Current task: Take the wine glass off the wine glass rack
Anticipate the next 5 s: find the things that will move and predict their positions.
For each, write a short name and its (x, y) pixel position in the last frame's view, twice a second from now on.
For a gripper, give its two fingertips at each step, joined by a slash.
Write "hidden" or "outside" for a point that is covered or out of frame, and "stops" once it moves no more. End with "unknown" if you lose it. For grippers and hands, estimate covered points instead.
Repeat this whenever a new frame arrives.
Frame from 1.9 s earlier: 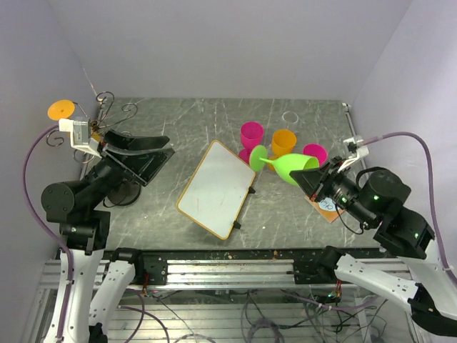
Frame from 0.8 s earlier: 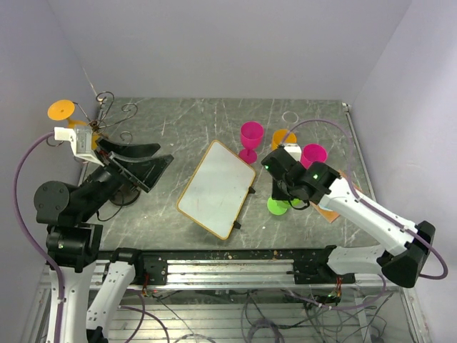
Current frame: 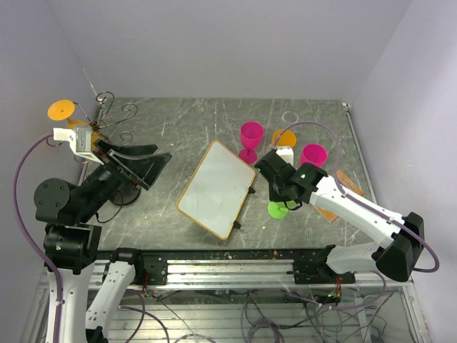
robot's left gripper: (155, 145)/(168, 152) (154, 137)/(168, 137) (145, 103)/(164, 96) (96, 99)/(112, 81) (58, 122)/(68, 97) (48, 130)/(54, 102) (43, 131)/(50, 107) (48, 126)/(53, 106) (52, 122)/(56, 105) (56, 120)/(59, 106) (55, 120)/(59, 104)
robot's right gripper: (275, 195)/(279, 194) (278, 180)/(298, 180) (279, 183)/(302, 180) (282, 186)/(304, 182) (277, 188)/(298, 182) (272, 190)/(294, 183) (268, 191)/(290, 185) (268, 194)/(289, 188) (271, 192)/(293, 186) stops

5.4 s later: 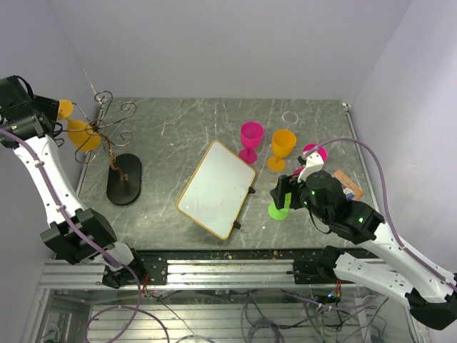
orange plastic wine glass: (76, 127) (76, 127) (73, 128) (66, 131) (64, 133) (67, 132) (62, 130) (63, 127) (65, 124) (68, 122) (70, 126)
robot's left gripper: (51, 123)/(55, 106) (53, 123)/(55, 105) (60, 123)/(61, 109) (57, 121)/(58, 113) (58, 116)/(58, 114) (64, 112)/(64, 111) (60, 106)/(60, 106) (59, 103)/(59, 103) (64, 99)/(64, 99) (69, 97)/(69, 97) (70, 101)/(70, 101)
robot's right gripper: (272, 191)/(294, 185) (273, 190)/(295, 185) (274, 190)/(295, 185) (274, 190)/(296, 184) (275, 189)/(297, 184) (276, 189)/(298, 184) (278, 188)/(300, 183) (282, 186)/(304, 182) stops

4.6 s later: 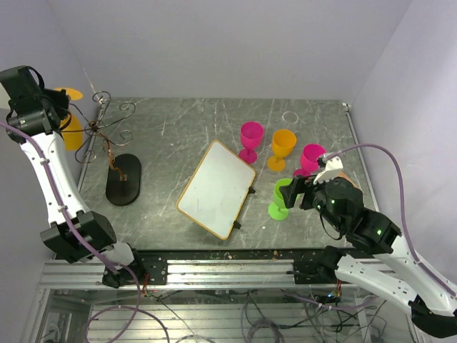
orange plastic wine glass: (68, 121) (71, 126) (56, 138) (34, 148) (67, 118) (103, 87) (139, 55) (169, 73) (195, 96) (218, 119) (247, 129)
robot's left gripper: (68, 97)/(68, 97) (70, 102)/(70, 102) (59, 112)/(59, 112) (43, 124)/(43, 124) (22, 133)/(22, 133) (57, 90)/(57, 90) (126, 68)/(126, 68) (134, 98)/(134, 98) (160, 109)/(160, 109) (177, 132)/(177, 132) (190, 142)/(173, 149)
robot's right gripper: (281, 187)/(303, 183) (282, 187)/(304, 183) (281, 187)/(303, 183) (280, 187)/(302, 183) (278, 188)/(300, 182) (265, 179)/(286, 171) (235, 165)/(251, 155) (226, 128)/(237, 113) (239, 116)/(238, 94) (243, 130)/(235, 118) (260, 143)/(259, 142)

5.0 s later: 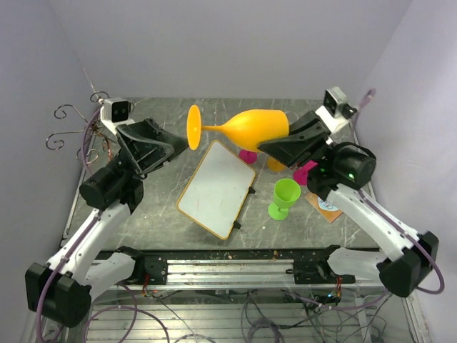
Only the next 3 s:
orange plastic wine glass: (244, 129) (296, 124) (291, 143) (286, 161) (281, 165) (272, 172) (270, 174)
robot's left gripper: (189, 142)/(175, 147) (190, 136)/(179, 151) (179, 122)/(184, 134) (169, 128)/(181, 139) (124, 133)/(146, 137) (108, 140)/(135, 139) (109, 138)/(135, 137)
robot's right gripper: (258, 143)/(257, 142) (297, 139)/(297, 138) (285, 146)/(286, 145) (269, 165)/(270, 164) (266, 169)/(267, 169) (261, 175)/(262, 175) (256, 177)/(270, 172)

